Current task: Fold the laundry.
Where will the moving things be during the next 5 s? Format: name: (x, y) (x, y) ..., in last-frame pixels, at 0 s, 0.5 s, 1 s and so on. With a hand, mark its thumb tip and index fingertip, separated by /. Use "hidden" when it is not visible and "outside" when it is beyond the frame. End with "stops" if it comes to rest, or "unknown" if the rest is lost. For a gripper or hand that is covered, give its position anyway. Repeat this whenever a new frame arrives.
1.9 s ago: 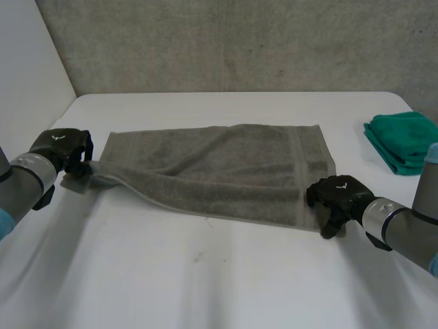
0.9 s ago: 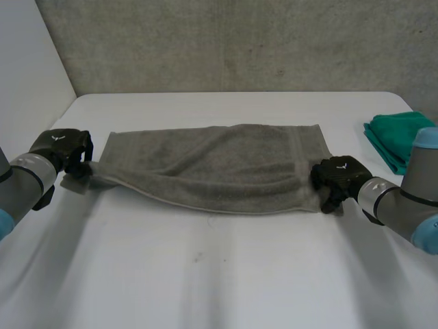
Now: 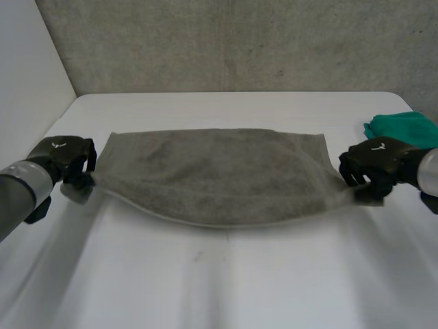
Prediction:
grey towel: (218, 178) (226, 215) (228, 201) (229, 200) (229, 199) (277, 206) (241, 203) (230, 212) (224, 214) (219, 215) (215, 216)
left robot hand: (87, 183)/(90, 171) (74, 232)/(81, 218) (105, 182)/(113, 166) (107, 204)/(123, 155) (109, 214)/(128, 152) (109, 217)/(128, 156) (107, 210)/(125, 147) (148, 207)/(172, 143) (168, 212)/(189, 148) (187, 216)/(206, 153) (201, 212)/(221, 147)
right robot hand: (359, 195)/(352, 184) (390, 225)/(380, 215) (360, 186)/(349, 171) (372, 219)/(352, 177) (370, 225)/(356, 195) outside (229, 185)/(209, 166) (293, 230)/(262, 178) (278, 223)/(252, 169) (264, 216)/(241, 161) (252, 219)/(230, 163)

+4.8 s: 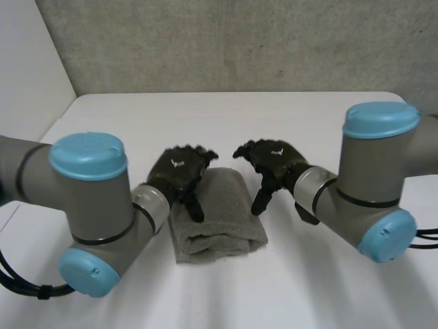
grey towel: (216, 215) (214, 216) (212, 217) (212, 216) (216, 207) (221, 199) (229, 196) (240, 197) (250, 198) (255, 199) (255, 199)
left robot hand: (199, 219)/(216, 156) (203, 201)/(228, 134) (207, 182)/(240, 112) (210, 167)/(248, 95) (207, 169)/(244, 96) (204, 170)/(240, 98) (202, 173)/(238, 102) (201, 177)/(236, 107) (199, 182)/(234, 112) (198, 184)/(232, 114) (196, 184)/(230, 114)
right robot hand: (255, 212)/(235, 156) (246, 231)/(223, 174) (237, 250)/(211, 192) (231, 261)/(204, 205) (239, 240)/(217, 196) (246, 219)/(229, 187) (252, 215)/(235, 183) (258, 221)/(237, 182) (263, 228)/(239, 181) (272, 233)/(244, 185) (284, 239)/(251, 194)

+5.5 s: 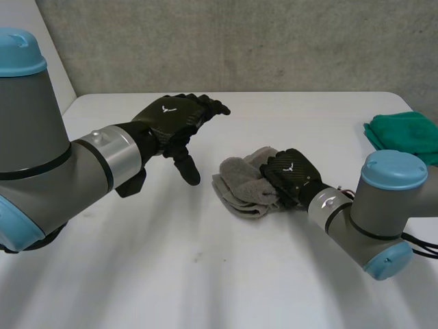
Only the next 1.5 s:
grey towel: (260, 184) (337, 152) (369, 143) (402, 134)
right robot hand: (284, 202)/(266, 175) (356, 162)/(340, 136) outside outside

